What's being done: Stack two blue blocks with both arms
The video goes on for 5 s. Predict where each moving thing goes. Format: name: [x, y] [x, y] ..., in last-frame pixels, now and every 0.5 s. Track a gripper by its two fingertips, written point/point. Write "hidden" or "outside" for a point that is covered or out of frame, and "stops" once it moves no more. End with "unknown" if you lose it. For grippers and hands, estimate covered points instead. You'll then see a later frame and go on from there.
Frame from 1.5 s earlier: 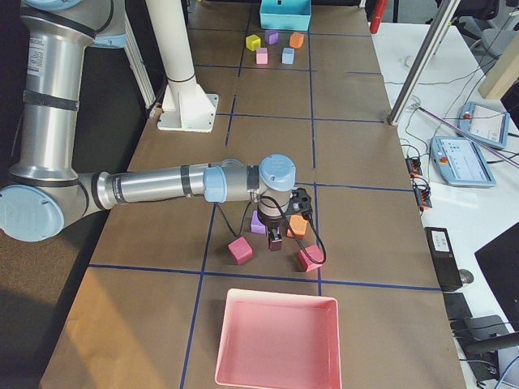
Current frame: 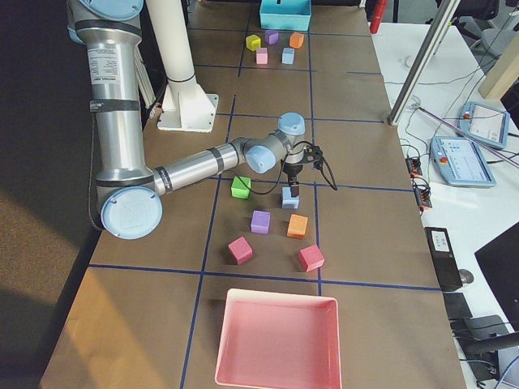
light blue block: [289, 198] [289, 198] [290, 196] [297, 171] [300, 145] [295, 116] [293, 110] stops
robot's left gripper: [280, 1]/[277, 7] [280, 0]/[277, 7] [279, 0]/[277, 7] [279, 0]/[277, 7] [279, 0]/[277, 7] [279, 0]/[277, 7] [279, 0]/[277, 7] outside/[277, 7] outside/[282, 5] outside/[290, 3] [295, 6]/[291, 12]
robot's right gripper: [291, 178]/[294, 196] [288, 184]/[291, 202] [284, 192]/[287, 208] [290, 182]/[293, 193] [296, 131]/[297, 140] [292, 107]/[291, 114] [289, 104]/[288, 115] [301, 95]/[300, 107] [326, 109]/[331, 124] [311, 176]/[323, 197] [267, 228]/[277, 254]

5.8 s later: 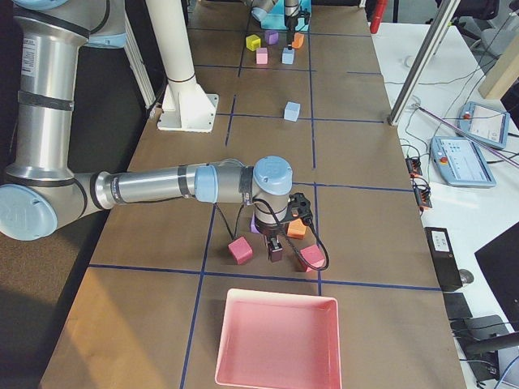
light blue block: [288, 56] [288, 56] [288, 56] [298, 63] [296, 78] [293, 93] [292, 100] stops
robot's left gripper: [291, 45]/[289, 52] [289, 52]/[286, 60] [289, 58]/[287, 63] [299, 64]/[297, 69] [302, 84]/[299, 90] [294, 99]/[291, 105] [293, 100]/[290, 107] [299, 92]/[294, 102] [314, 61]/[308, 70] [313, 17]/[307, 24] outside/[293, 6]

